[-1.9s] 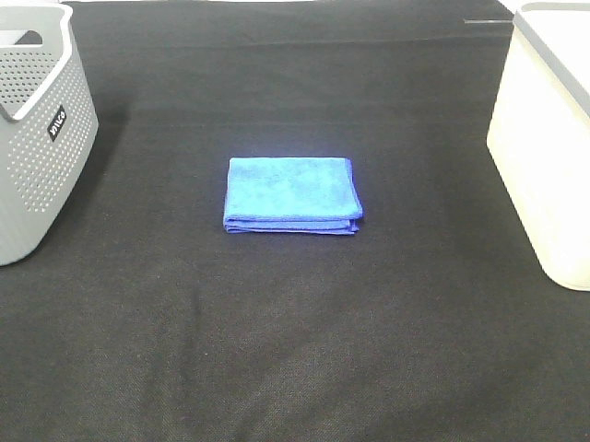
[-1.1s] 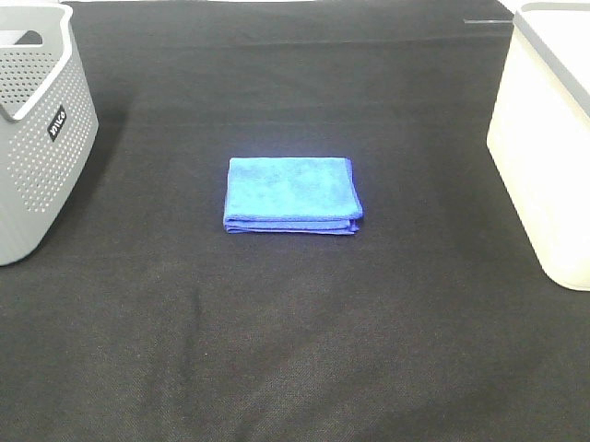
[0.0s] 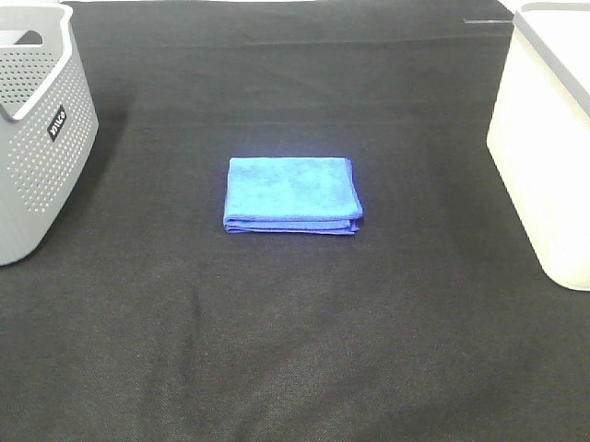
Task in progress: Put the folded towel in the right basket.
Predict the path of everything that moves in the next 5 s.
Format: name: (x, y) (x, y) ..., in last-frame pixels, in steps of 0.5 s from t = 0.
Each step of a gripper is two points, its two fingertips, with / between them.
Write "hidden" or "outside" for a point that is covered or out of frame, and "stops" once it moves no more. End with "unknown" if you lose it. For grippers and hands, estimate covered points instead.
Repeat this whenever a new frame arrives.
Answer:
folded blue towel: (292, 195) (292, 195) (292, 195) (292, 195) (292, 195) (292, 195) (292, 195) (292, 195) (289, 196) (281, 145) hidden
black robot gripper: outside outside outside outside outside (411, 34)/(491, 67) (364, 110)/(430, 138) (329, 165)/(381, 192) (283, 175)/(334, 200) (279, 123)/(302, 135) outside

